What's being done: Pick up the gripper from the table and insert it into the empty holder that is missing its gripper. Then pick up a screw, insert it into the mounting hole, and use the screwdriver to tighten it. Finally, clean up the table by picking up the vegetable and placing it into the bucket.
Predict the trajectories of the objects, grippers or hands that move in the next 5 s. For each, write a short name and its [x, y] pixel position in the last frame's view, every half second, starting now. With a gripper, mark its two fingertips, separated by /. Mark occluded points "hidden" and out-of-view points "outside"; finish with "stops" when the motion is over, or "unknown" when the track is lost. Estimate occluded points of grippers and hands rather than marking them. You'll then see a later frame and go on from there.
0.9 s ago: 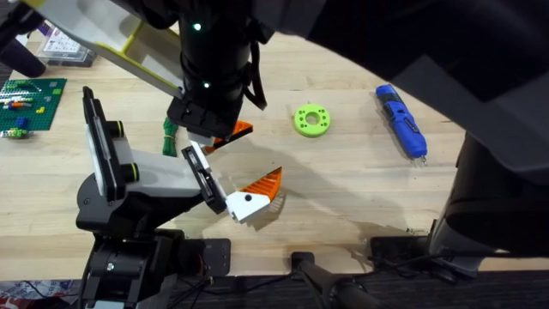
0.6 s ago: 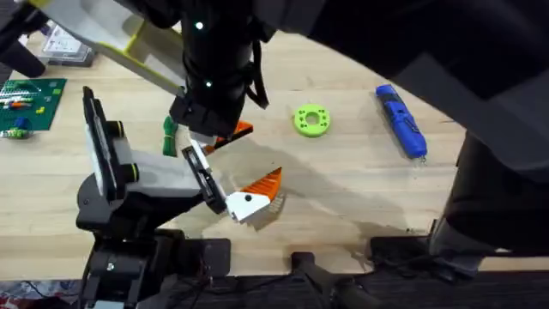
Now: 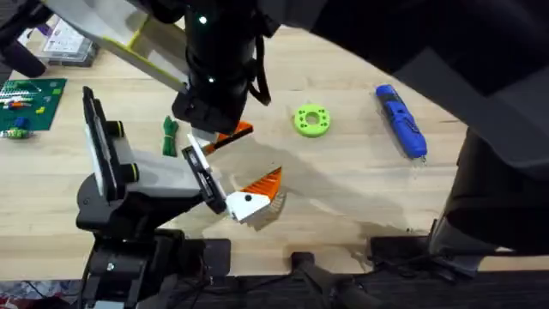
robot's right gripper: [215, 129]/[215, 129] [214, 130]/[214, 130] [214, 133]/[214, 133] [211, 131]/[211, 131] [210, 130]/[210, 130] [207, 131]/[207, 131] [208, 131]/[208, 131] [208, 131]/[208, 131] [205, 143]/[225, 97] [207, 143]/[227, 96] [211, 126]/[237, 74]

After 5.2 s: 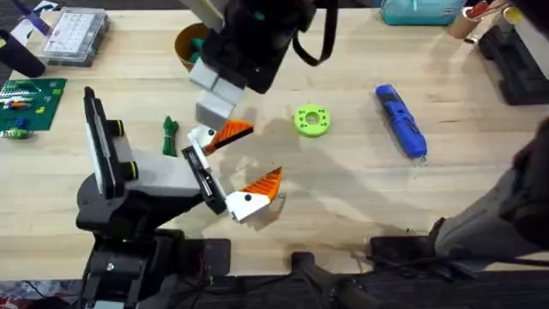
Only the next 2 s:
robot's right gripper: [218, 112]/[247, 61] [273, 102]/[311, 65] [327, 93]/[370, 73] [304, 113]/[342, 87] [300, 120]/[335, 91]

